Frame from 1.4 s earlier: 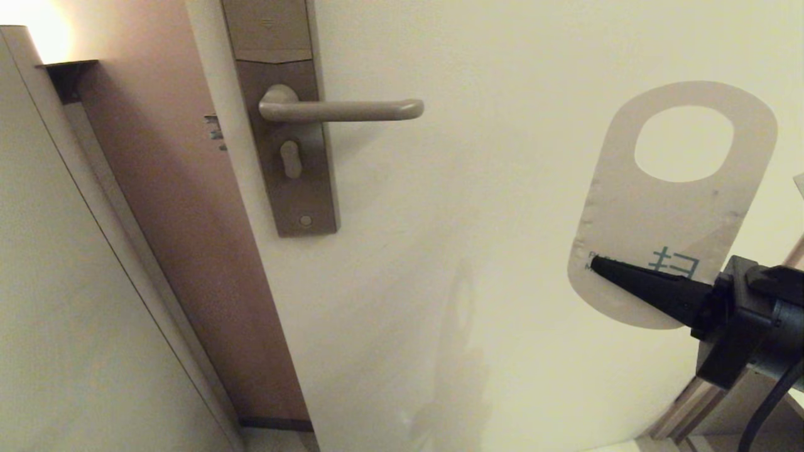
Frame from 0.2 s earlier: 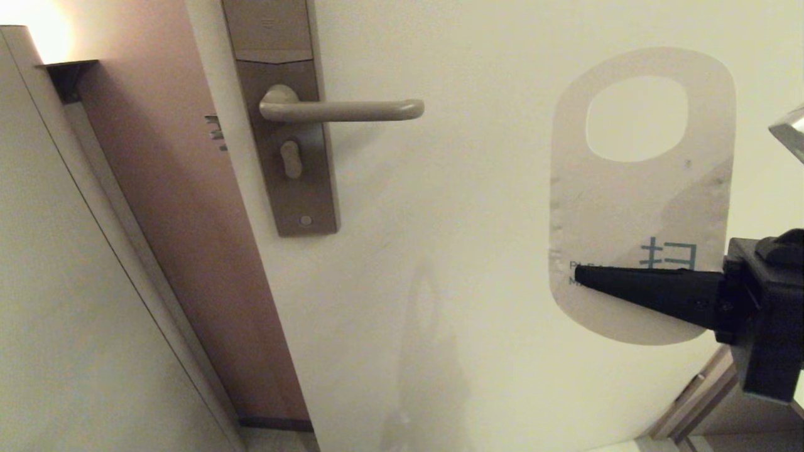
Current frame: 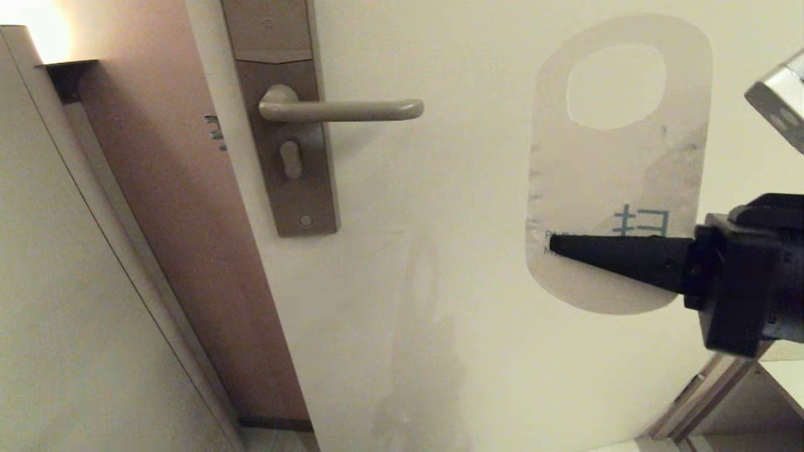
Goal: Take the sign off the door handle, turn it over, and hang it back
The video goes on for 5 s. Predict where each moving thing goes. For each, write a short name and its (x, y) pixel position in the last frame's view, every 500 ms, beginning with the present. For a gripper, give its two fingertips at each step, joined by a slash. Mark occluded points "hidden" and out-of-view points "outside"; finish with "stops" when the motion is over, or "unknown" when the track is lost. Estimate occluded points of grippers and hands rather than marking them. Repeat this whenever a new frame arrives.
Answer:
blue and white door hanger sign: (618, 164) (567, 156) (516, 147) (469, 142) (455, 146) (475, 136) (462, 127) (448, 138) (433, 148) (415, 148) (397, 145)
robot's right gripper: (552, 232)/(554, 231) (499, 199)/(501, 199) (472, 202)/(475, 202) (430, 219)/(433, 218) (437, 210)/(441, 210) (457, 188)/(460, 188) (443, 182)/(446, 181) (429, 192)/(432, 191) (410, 211)/(413, 210) (403, 211)/(405, 211) (391, 207)/(394, 207)

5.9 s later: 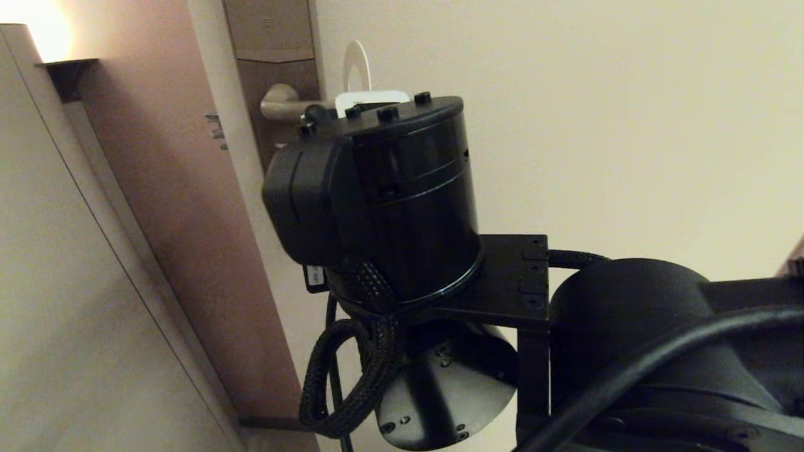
blue and white door hanger sign: (362, 139) (337, 151) (315, 156) (310, 167) stops
robot's right gripper: (353, 202)/(356, 202) (331, 212)/(334, 211) (311, 214)/(315, 214) (309, 222)/(314, 221) (278, 226)/(346, 220) (271, 237)/(372, 223) (249, 242)/(377, 221) (326, 226)/(333, 225) (340, 213)/(343, 213) (325, 209)/(327, 209) (300, 201)/(302, 201)

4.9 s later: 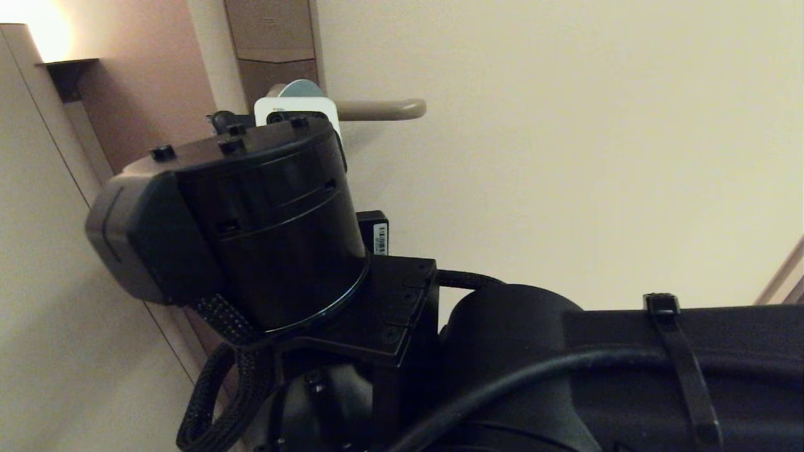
blue and white door hanger sign: (309, 172) (305, 172) (301, 171) (297, 171) (289, 170) (281, 170) stops
robot's right gripper: (303, 201)/(305, 201) (293, 188)/(295, 188) (273, 165)/(275, 165) (264, 169)/(266, 169) (269, 176)/(271, 176) (289, 182)/(292, 182) (325, 181)/(327, 181) (387, 180)/(389, 180) (451, 175)/(452, 175) (498, 179)/(499, 179) (547, 187)/(549, 187)

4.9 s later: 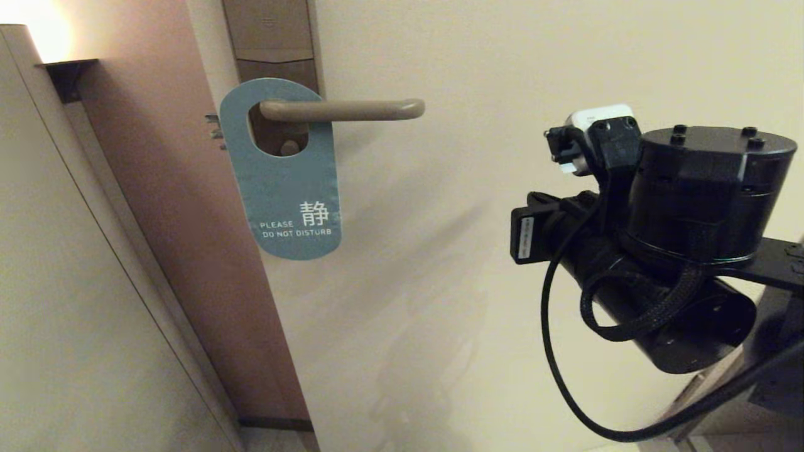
robot's right gripper: (532, 188)/(534, 188) (591, 190)/(592, 190) (647, 214)/(649, 214) (691, 263)/(693, 263) (721, 358)/(723, 357) (736, 422)/(737, 421) outside outside outside outside outside

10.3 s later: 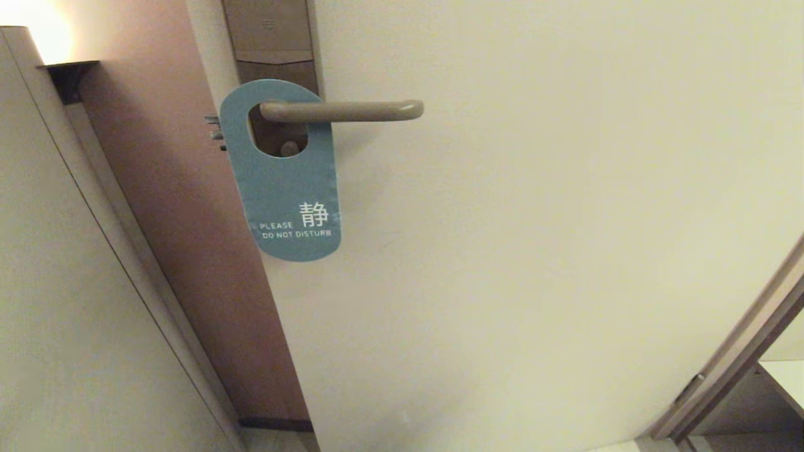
robot's left gripper: outside outside outside outside (47, 294)/(48, 294) (94, 311)/(94, 312) (98, 274)/(98, 275) (131, 209)/(131, 209) (123, 222)/(122, 223) (148, 265)/(147, 266) (172, 243)/(171, 244)

